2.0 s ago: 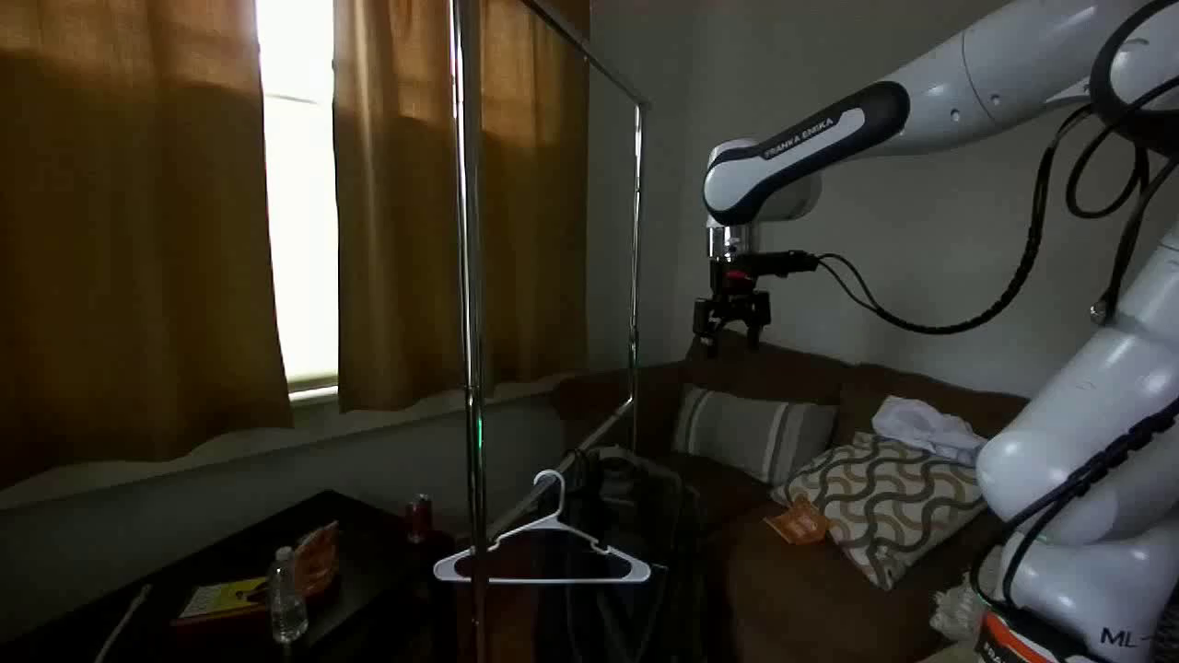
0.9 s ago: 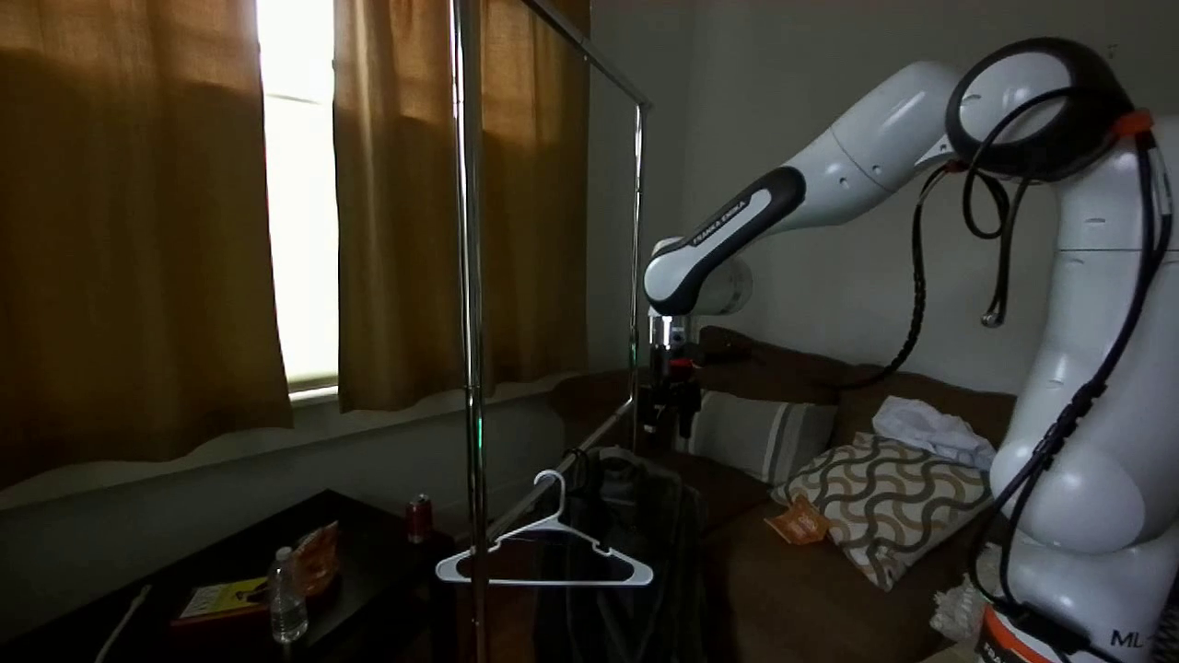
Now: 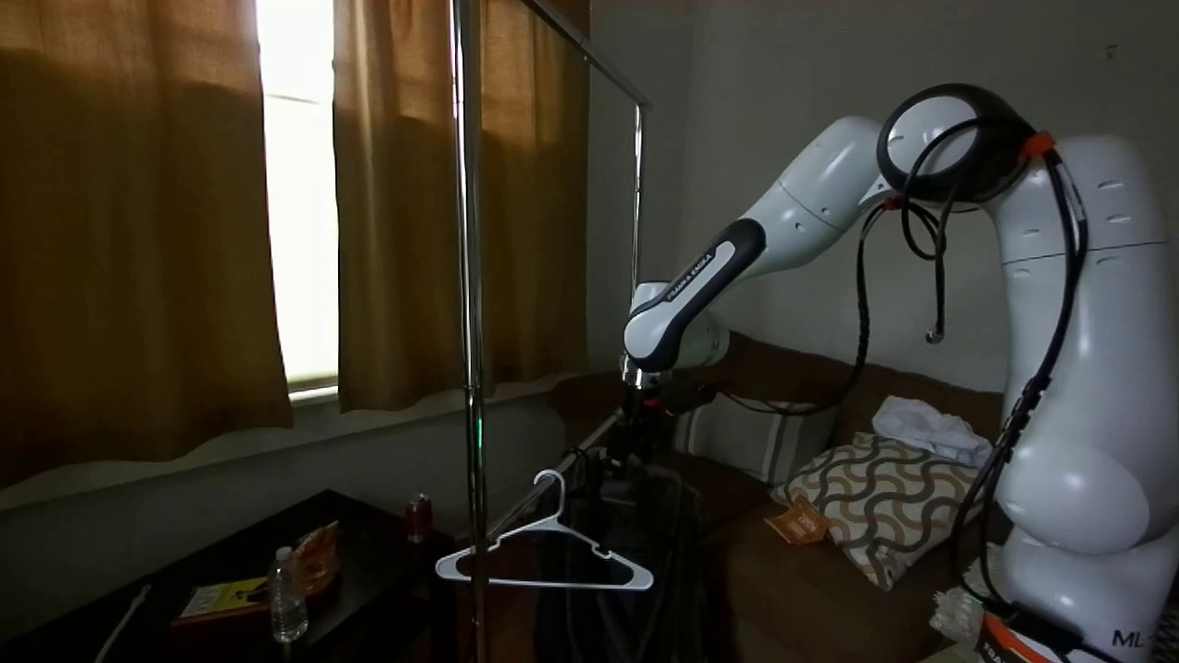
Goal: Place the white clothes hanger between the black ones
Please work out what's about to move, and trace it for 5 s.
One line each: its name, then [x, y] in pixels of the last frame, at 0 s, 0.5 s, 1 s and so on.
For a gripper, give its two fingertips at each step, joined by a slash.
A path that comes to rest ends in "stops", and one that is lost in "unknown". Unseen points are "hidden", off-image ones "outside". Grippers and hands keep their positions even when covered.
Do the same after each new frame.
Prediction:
white clothes hanger: [545, 543] [549, 543] [547, 545] [547, 544] [550, 542] [548, 544] [550, 542] [547, 549] [543, 546] [557, 535] [595, 524]
gripper: [645, 464]/[621, 479] [614, 482]/[593, 495] [604, 493]/[589, 510] [589, 507]/[578, 524] [582, 512]/[572, 527] [578, 511]/[568, 526] [565, 520]/[557, 534] [554, 535]/[552, 538] [552, 530]/[551, 532] [564, 522]/[564, 523] [592, 528]/[592, 529]

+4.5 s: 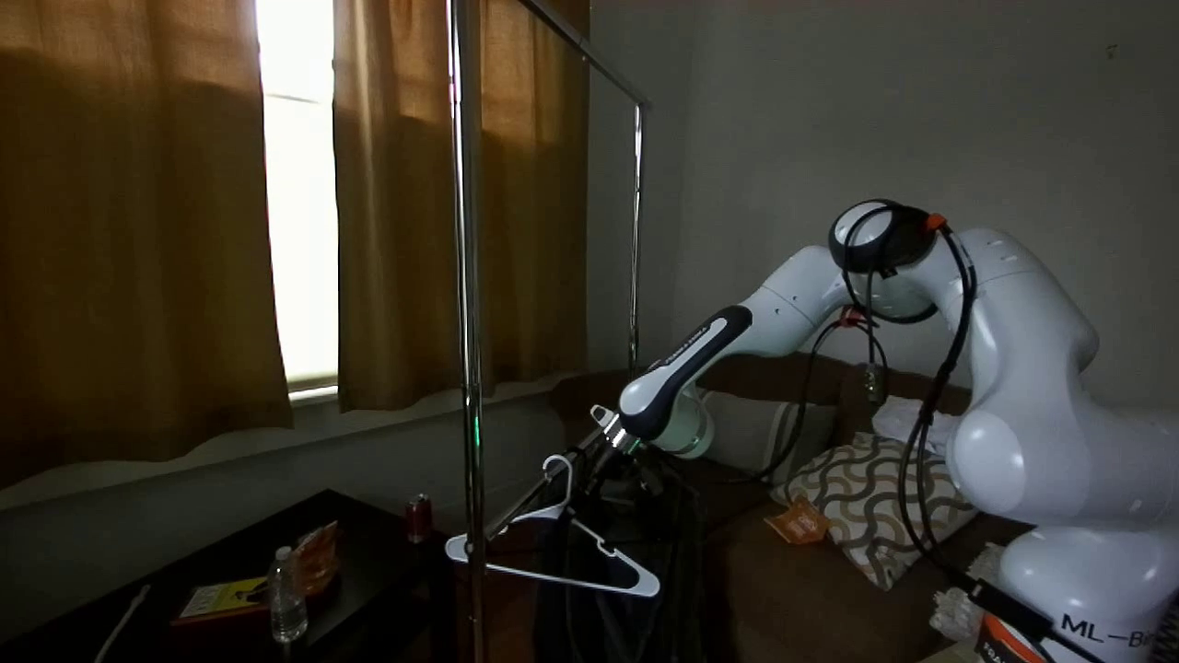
white clothes hanger: [554, 536] [593, 525] [631, 513] [669, 502] [695, 490] [722, 473] [748, 448] [727, 448] [706, 448] [666, 454] [639, 462]
gripper: [563, 522]/[562, 523] [590, 528]/[590, 530] [621, 503]/[621, 505] [668, 486]/[667, 487] [689, 472]/[688, 474] [714, 455]/[714, 456] [735, 427]/[735, 429] [730, 422]/[730, 424] [701, 433]/[701, 435] [662, 444]/[662, 446] [639, 451]/[638, 453]

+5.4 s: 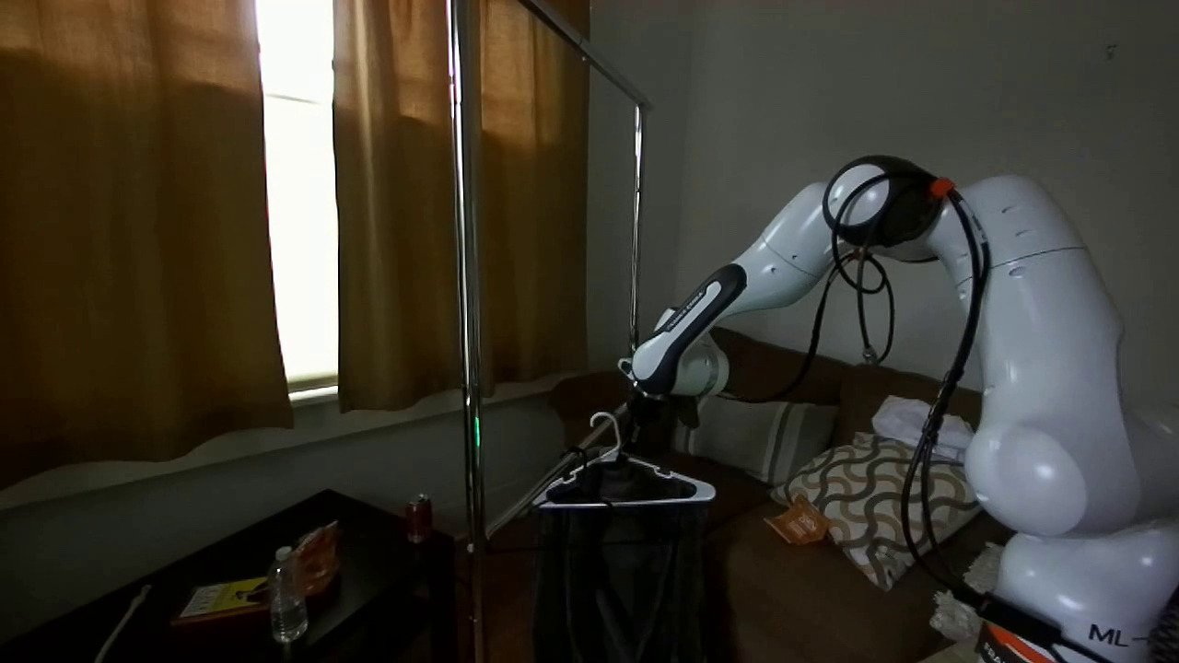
white clothes hanger: [623, 471] [610, 480] [600, 489] [595, 499] [587, 507] [577, 513] [574, 516] [583, 511] [565, 508] stops
gripper: [621, 461]/[621, 462] [605, 471]/[604, 473] [597, 479]/[597, 481] [595, 490]/[595, 492] [589, 497]/[588, 499] [578, 503]/[577, 504] [574, 504]/[573, 506] [585, 497]/[584, 498] [594, 492]/[590, 498] [617, 471]/[606, 487] [640, 452]/[631, 471]

